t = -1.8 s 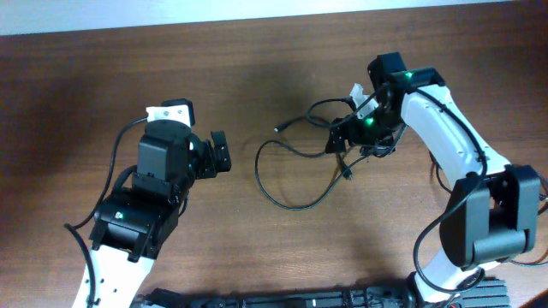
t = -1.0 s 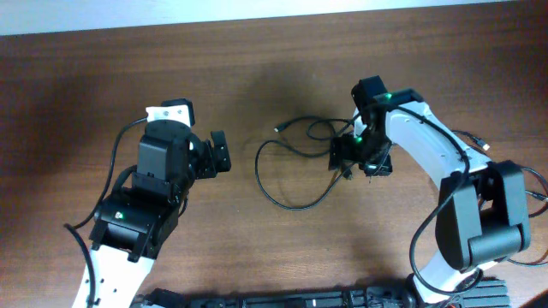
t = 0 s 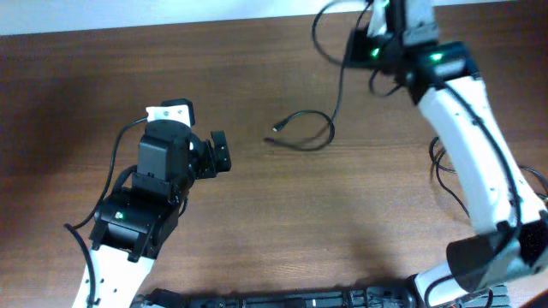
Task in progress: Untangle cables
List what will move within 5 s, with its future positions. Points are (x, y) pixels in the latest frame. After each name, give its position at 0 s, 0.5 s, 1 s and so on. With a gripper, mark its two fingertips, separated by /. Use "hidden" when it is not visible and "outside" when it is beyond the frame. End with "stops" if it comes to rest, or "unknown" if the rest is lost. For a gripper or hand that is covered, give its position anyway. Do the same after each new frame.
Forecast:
black cable: (330, 111) (381, 67) (481, 55) (487, 96) (495, 103) stops
robot's right gripper: (352, 40)/(352, 41) outside outside outside (491, 63)/(538, 83) (380, 83)/(427, 78) (352, 110)/(397, 98) (349, 67)/(396, 51) (346, 69)/(395, 42) (357, 152)/(402, 131) (368, 169)/(412, 157)

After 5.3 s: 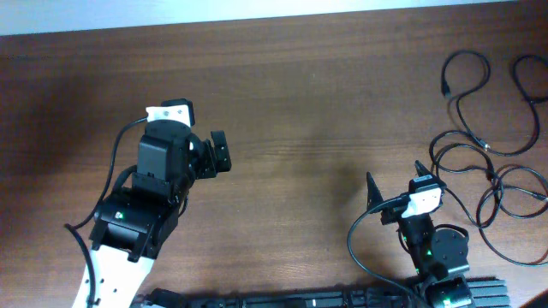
robot's left gripper: (173, 140)/(222, 134) (173, 140)/(222, 134) (173, 140)/(222, 134) (157, 152)/(206, 143) (141, 153)/(190, 153) (137, 175)/(184, 172) (140, 185)/(185, 179) stops

